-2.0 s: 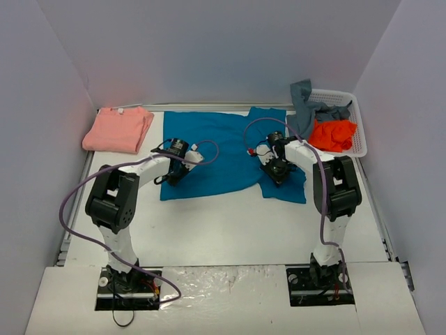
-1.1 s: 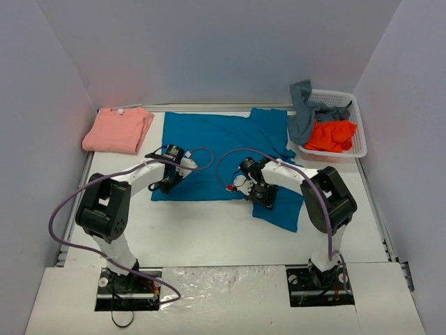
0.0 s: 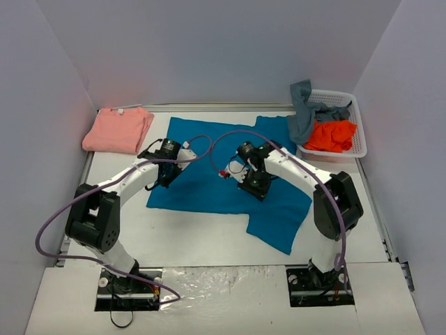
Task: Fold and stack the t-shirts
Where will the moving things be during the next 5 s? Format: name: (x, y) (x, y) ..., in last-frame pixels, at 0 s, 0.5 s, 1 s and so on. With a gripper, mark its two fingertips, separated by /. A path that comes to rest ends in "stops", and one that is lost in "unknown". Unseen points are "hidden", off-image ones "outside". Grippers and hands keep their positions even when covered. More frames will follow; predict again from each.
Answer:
teal t-shirt: (234, 177) (235, 177) (235, 177) (226, 181) (219, 184) (219, 184) (219, 184) (219, 184) (221, 183) (225, 178) (228, 174)
robot's left gripper: (162, 181)/(162, 181) (174, 170)/(174, 170) (174, 170)/(174, 170) (160, 180)/(160, 180) (152, 183)/(152, 183) (151, 166)/(151, 166) (146, 165)/(146, 165) (144, 165)/(144, 165) (141, 167)/(141, 167) stops
robot's right gripper: (261, 200)/(261, 200) (267, 182)/(267, 181) (273, 182)/(273, 181) (282, 174)/(283, 173) (280, 157)/(280, 157) (269, 135)/(269, 135) (266, 136)/(266, 136) (265, 136)/(265, 136) (265, 128)/(265, 128) (270, 122)/(270, 122) (274, 120)/(274, 120)

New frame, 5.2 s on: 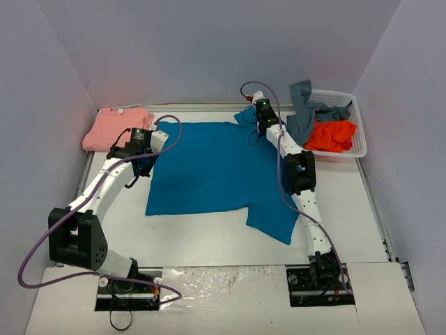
teal t-shirt: (229, 172) (229, 172) (229, 172) (229, 172) (229, 171) (229, 165) (229, 160) stops
robot's left gripper: (141, 170)/(141, 170) (137, 166)/(141, 167) (151, 173)/(151, 173) (165, 175)/(165, 175) (167, 173)/(167, 173) (168, 165)/(168, 165) (167, 160)/(167, 160) (158, 152)/(162, 154) (140, 167)/(149, 172) (143, 183)/(154, 192) (145, 191)/(154, 202)
robot's right gripper: (275, 120)/(275, 120) (277, 113)/(277, 113) (274, 155)/(274, 155) (277, 165)/(277, 165) (277, 167)/(277, 167) (277, 160)/(277, 160) (275, 154)/(275, 154) (276, 152)/(277, 152) (280, 164)/(286, 159) (285, 181)/(293, 176) (287, 182)/(295, 177)

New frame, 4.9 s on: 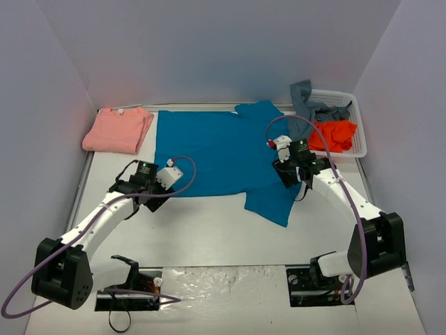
robot's left gripper: (144, 191)/(154, 202) (147, 193)/(155, 204) (144, 191)/(153, 201) (148, 187)/(154, 194) (149, 190)/(152, 194) (151, 193)/(152, 194) (150, 194)/(150, 194) (147, 188)/(147, 188) stops
robot's right gripper: (287, 181)/(295, 176) (288, 185)/(296, 180) (290, 186)/(298, 181) (292, 186)/(300, 181) (292, 186)/(300, 181) (292, 186)/(300, 181) (292, 192)/(299, 186) (285, 214)/(288, 207) (283, 227)/(285, 220) (280, 232)/(281, 225) (281, 227)/(282, 225)

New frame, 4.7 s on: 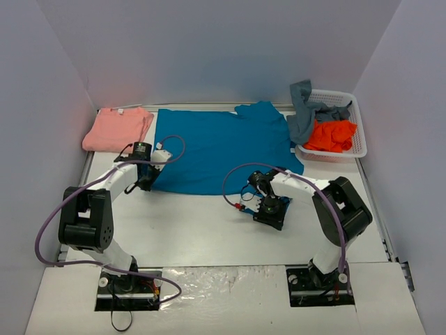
robot's left gripper: (146, 188)/(146, 188) (146, 188)/(146, 188) (144, 187)/(144, 187) (142, 203)/(142, 203) (140, 205)/(140, 205) (139, 194)/(139, 194) (141, 186)/(141, 186) (144, 182)/(144, 182) (143, 183)/(146, 185) (140, 181)/(144, 184) (138, 182)/(142, 185)
robot's right gripper: (280, 230)/(281, 225) (282, 225)/(282, 225) (284, 220)/(284, 220) (287, 216)/(287, 216) (290, 201)/(290, 201) (281, 174)/(281, 174) (275, 152)/(275, 152) (270, 151)/(270, 151) (272, 147)/(272, 147) (272, 147)/(272, 147) (272, 148)/(276, 144)

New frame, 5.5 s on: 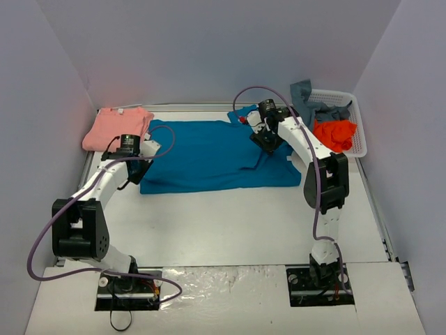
robot's left gripper: (130, 177)/(135, 180) (133, 183)/(138, 186) (134, 185)/(139, 188) (134, 186)/(139, 189) (134, 186)/(139, 189) (134, 186)/(139, 189) (138, 190)/(143, 194) (144, 196)/(148, 199) (143, 192)/(147, 196) (144, 190)/(145, 192) (145, 190)/(145, 190)
robot's right gripper: (269, 155)/(274, 150) (255, 163)/(259, 157) (251, 172)/(254, 168) (253, 168)/(253, 168) (251, 157)/(251, 157) (247, 163)/(249, 160) (260, 151)/(265, 145) (282, 181)/(287, 176) (284, 191)/(289, 185) (290, 198)/(295, 192) (299, 197)/(304, 192)

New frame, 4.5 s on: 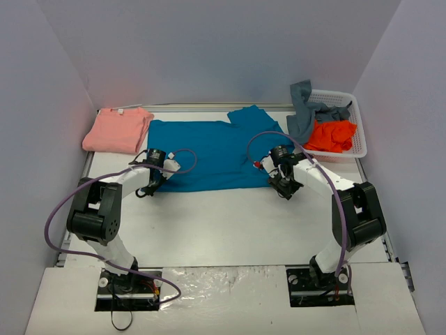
teal t-shirt: (222, 154) (222, 154) (222, 154) (222, 153) (224, 155) (227, 167) (227, 179) (226, 192) stops
robot's left gripper: (144, 190)/(145, 191) (145, 190)/(145, 190) (146, 192)/(146, 192) (146, 192)/(146, 192) (146, 195)/(146, 195) (137, 194)/(137, 194) (132, 204)/(132, 204) (132, 217)/(135, 222) (133, 187)/(141, 194) (150, 149)/(158, 153) (146, 146)/(153, 150)
robot's right gripper: (290, 198)/(295, 192) (299, 197)/(304, 192) (297, 192)/(302, 188) (294, 188)/(297, 185) (299, 189)/(299, 189) (307, 199)/(307, 199) (311, 208)/(311, 208) (312, 222)/(318, 213) (303, 181)/(315, 167) (282, 154)/(294, 145) (275, 155)/(285, 147)

